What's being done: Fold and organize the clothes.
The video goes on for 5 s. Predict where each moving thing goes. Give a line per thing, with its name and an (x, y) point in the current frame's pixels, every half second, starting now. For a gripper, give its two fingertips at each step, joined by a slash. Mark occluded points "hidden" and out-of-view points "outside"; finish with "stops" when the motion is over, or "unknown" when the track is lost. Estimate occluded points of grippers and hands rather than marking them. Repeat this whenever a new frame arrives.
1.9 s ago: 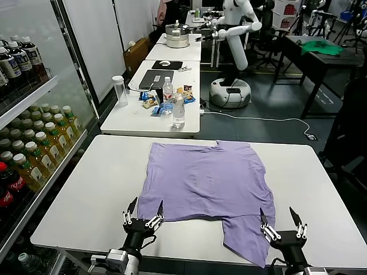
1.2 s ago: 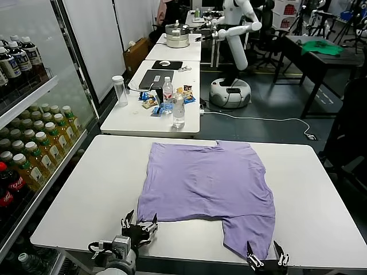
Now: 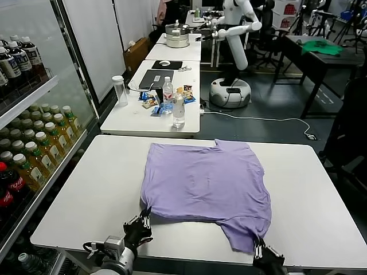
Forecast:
purple t-shirt: (209, 184) (208, 178) (207, 174) (206, 172) (206, 172) (206, 172) (208, 172) (208, 176) (206, 189) (205, 202) (205, 204)
robot's left gripper: (149, 208)/(150, 208) (150, 192)/(151, 192) (151, 182)/(152, 182) (151, 180)/(153, 181) (142, 183)/(156, 185) (137, 185)/(156, 189) (146, 189)/(153, 190) (148, 192)/(150, 192) (143, 206)/(144, 206) (134, 218)/(138, 219) (128, 204)/(147, 207)
robot's right gripper: (257, 226)/(255, 226) (263, 196)/(261, 196) (262, 181)/(260, 181) (261, 180)/(257, 180) (275, 186)/(257, 188) (281, 197)/(260, 197) (272, 199)/(265, 199) (267, 204)/(266, 204) (269, 226)/(267, 226) (274, 234)/(267, 235) (280, 202)/(257, 205)

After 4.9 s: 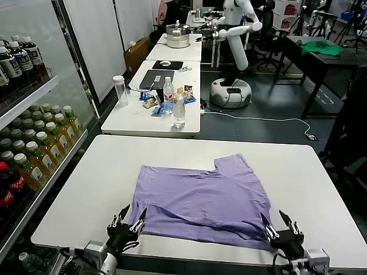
robot's left gripper: (128, 207)/(145, 210) (132, 181)/(154, 185) (138, 167)/(158, 169) (139, 167)/(159, 170) (145, 172)/(154, 173) (150, 173)/(151, 174) (141, 167)/(146, 167) (135, 170)/(152, 171) (139, 173)/(153, 174) (149, 174)/(151, 174) (145, 169)/(146, 169)
robot's right gripper: (279, 207)/(259, 210) (274, 172)/(251, 173) (263, 159)/(244, 160) (251, 161)/(234, 161) (241, 165)/(235, 164) (238, 166)/(237, 166) (238, 165)/(237, 165) (238, 164)/(236, 164) (239, 164)/(237, 164) (241, 164)/(239, 164) (248, 159)/(246, 159)

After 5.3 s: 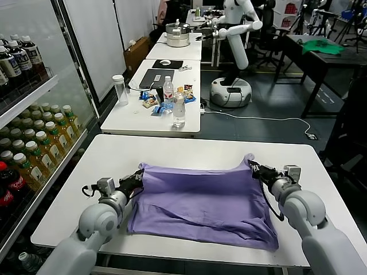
purple t-shirt: (203, 205) (203, 212) (203, 218) (202, 218) (200, 217) (191, 215) (181, 212) (177, 209) (175, 206) (174, 203) (178, 205)
robot's left gripper: (142, 170)/(143, 170) (141, 186)/(142, 186) (139, 197)/(140, 197) (133, 193)/(142, 194) (126, 197)/(149, 199) (125, 206)/(144, 204) (127, 203)/(132, 202) (89, 183)/(91, 182) (112, 172)/(113, 172) (166, 176)/(167, 175) (189, 186)/(195, 184)
robot's right gripper: (249, 163)/(248, 163) (258, 179)/(256, 179) (260, 193)/(259, 193) (265, 198)/(254, 198) (270, 203)/(248, 204) (270, 203)/(248, 204) (271, 201)/(249, 202) (272, 200)/(249, 200) (275, 202)/(252, 203) stops

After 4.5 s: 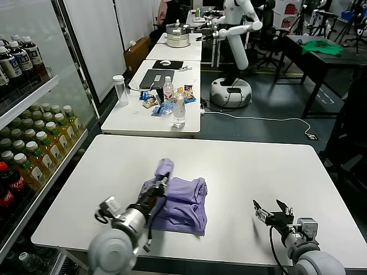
purple t-shirt: (174, 203) (178, 205) (182, 207) (182, 207) (179, 206) (172, 203) (139, 188) (130, 183) (149, 187) (163, 191) (171, 196)
robot's left gripper: (166, 176)/(167, 175) (189, 186)/(195, 184) (169, 185)/(189, 185) (145, 190)/(167, 192) (143, 200)/(161, 201) (149, 198)/(153, 197) (124, 179)/(126, 178) (105, 151)/(107, 150) (152, 169)/(154, 170) (188, 184)/(195, 187) (178, 182)/(200, 188)
robot's right gripper: (276, 202)/(253, 202) (276, 201)/(253, 202) (275, 200)/(252, 201) (275, 200)/(252, 201) (275, 200)/(252, 200) (277, 201)/(254, 201) (275, 200)/(252, 200) (272, 198)/(249, 198) (271, 196)/(249, 197) (271, 194)/(248, 195) (260, 191)/(238, 192)

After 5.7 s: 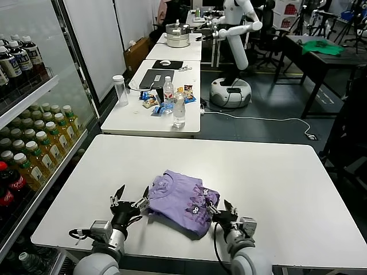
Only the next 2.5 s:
purple t-shirt: (183, 202) (182, 200) (193, 188) (204, 180) (206, 179) (206, 179)
robot's left gripper: (124, 187)/(148, 188) (116, 191)/(140, 191) (113, 193)/(138, 193) (115, 192)/(139, 192) (118, 191)/(142, 191) (123, 191)/(147, 193)
robot's right gripper: (225, 202)/(205, 200) (214, 197)/(207, 196) (220, 180)/(218, 180) (241, 157)/(232, 159) (259, 156)/(239, 160) (272, 182)/(247, 186)

